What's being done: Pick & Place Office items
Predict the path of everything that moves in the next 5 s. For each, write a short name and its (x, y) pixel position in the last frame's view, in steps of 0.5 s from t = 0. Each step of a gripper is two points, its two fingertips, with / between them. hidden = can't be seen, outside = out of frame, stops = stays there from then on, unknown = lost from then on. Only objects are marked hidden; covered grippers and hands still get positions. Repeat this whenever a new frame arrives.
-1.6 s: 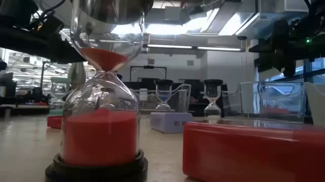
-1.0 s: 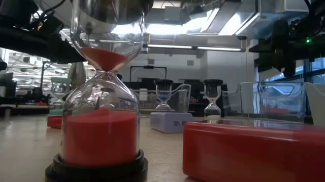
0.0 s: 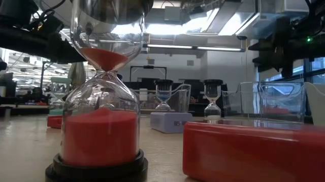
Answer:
robot's left gripper: (90, 59)/(91, 58) (90, 57)/(91, 56) (91, 54)/(92, 50) stops
robot's right gripper: (248, 47)/(251, 60) (248, 41)/(248, 57) (253, 23)/(248, 42) (245, 5)/(241, 24) (209, 16)/(205, 31) (193, 48)/(188, 58) (196, 71)/(195, 77) (204, 83)/(205, 87) (206, 86)/(209, 92) stops

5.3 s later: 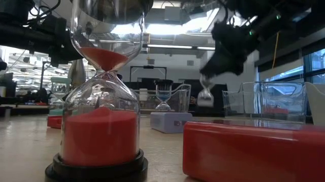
small hourglass with white sand: (206, 90) (231, 60) (254, 90) (256, 102) (257, 104) stops
robot's left gripper: (89, 55)/(92, 50) (88, 56)/(91, 51) (88, 56)/(91, 51) (88, 56)/(91, 51) (87, 57)/(91, 52) (88, 56)/(91, 51) (88, 57)/(91, 52) (92, 49)/(92, 43) (86, 21)/(78, 13) (84, 17)/(76, 10) (84, 17)/(76, 10)
robot's right gripper: (200, 71)/(204, 76) (227, 49)/(233, 52) (244, 81)/(253, 82) (247, 93)/(257, 93) (246, 95)/(257, 96) (240, 88)/(254, 88) (213, 55)/(222, 62) (200, 36)/(203, 49) (204, 63)/(204, 75) (229, 83)/(218, 92) (229, 114)/(227, 119)

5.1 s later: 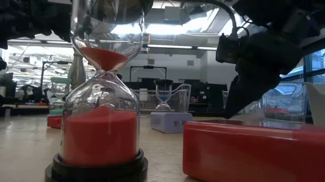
robot's left gripper: (84, 17)/(76, 10) (84, 17)/(76, 10) (84, 17)/(76, 10) (84, 18)/(76, 11) (84, 18)/(76, 11) (84, 18)/(76, 11) (84, 17)/(76, 10) (88, 21)/(82, 14) (89, 23)/(84, 17) stops
robot's right gripper: (229, 116)/(226, 120) (226, 109)/(220, 110) (227, 111)/(236, 116) (226, 116)/(235, 121) (229, 122)/(234, 121) (235, 136)/(238, 130) (244, 126)/(243, 123) (254, 51)/(255, 57) outside outside outside

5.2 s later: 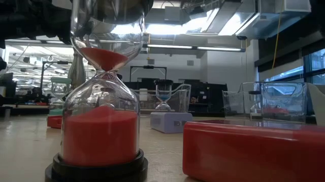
small hourglass with blue sand: (164, 101) (164, 101) (164, 101) (164, 101) (164, 101) (164, 101) (164, 101) (167, 87) (197, 57) (218, 73) (238, 90)
robot's left gripper: (89, 23)/(84, 16) (90, 25)/(87, 18) (95, 40)/(92, 32) (97, 47)/(94, 39) (97, 48)/(95, 41) stops
robot's right gripper: outside (255, 22)/(260, 27) (212, 44)/(222, 46) (175, 52)/(180, 60) (159, 68)/(161, 72) (154, 79)/(156, 84) (157, 86)/(160, 91) (157, 82)/(160, 88) (196, 43)/(201, 47) (229, 65)/(238, 65) (234, 84)/(245, 85)

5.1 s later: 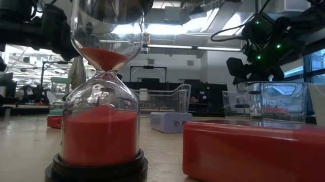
small hourglass with blue sand: (242, 93) (237, 102) (236, 104) stops
robot's left gripper: (97, 50)/(96, 43) (97, 50)/(96, 44) (97, 50)/(96, 44) (97, 49)/(96, 41) (101, 41)/(97, 30) (108, 49)/(101, 37) (94, 54)/(72, 36) (82, 102)/(60, 102) (82, 123)/(60, 129) (80, 123)/(67, 125) (115, 68)/(108, 66)
robot's right gripper: (233, 85)/(244, 86) (230, 94)/(241, 94) (228, 95)/(241, 95) (211, 83)/(223, 84) (210, 73)/(222, 72) (206, 68)/(218, 68) (205, 67)/(217, 67) (203, 63)/(214, 64) (203, 63)/(214, 64) (203, 60)/(212, 63) (200, 48)/(209, 56)

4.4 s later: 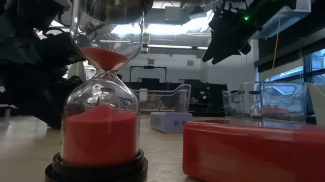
small red box: hidden hidden hidden (164, 11) (168, 13) (174, 18) (175, 20) (176, 21) (191, 30) (212, 41) hidden
robot's left gripper: (80, 123)/(65, 126) (103, 89)/(93, 88) (141, 30)/(145, 31) (156, 19)/(161, 18) (158, 22)/(163, 21) (164, 26)/(170, 28) (163, 28)/(169, 30) (163, 28)/(169, 30) (162, 22)/(170, 25) (143, 31)/(153, 37) (144, 54)/(153, 59)
robot's right gripper: (203, 61)/(212, 64) (203, 54)/(212, 59) outside/(188, 24) outside/(185, 18) (171, 3)/(177, 26) (167, 7)/(173, 29) (169, 16)/(175, 31) (171, 22)/(173, 27) (176, 24)/(178, 28) (257, 27)/(258, 33) outside

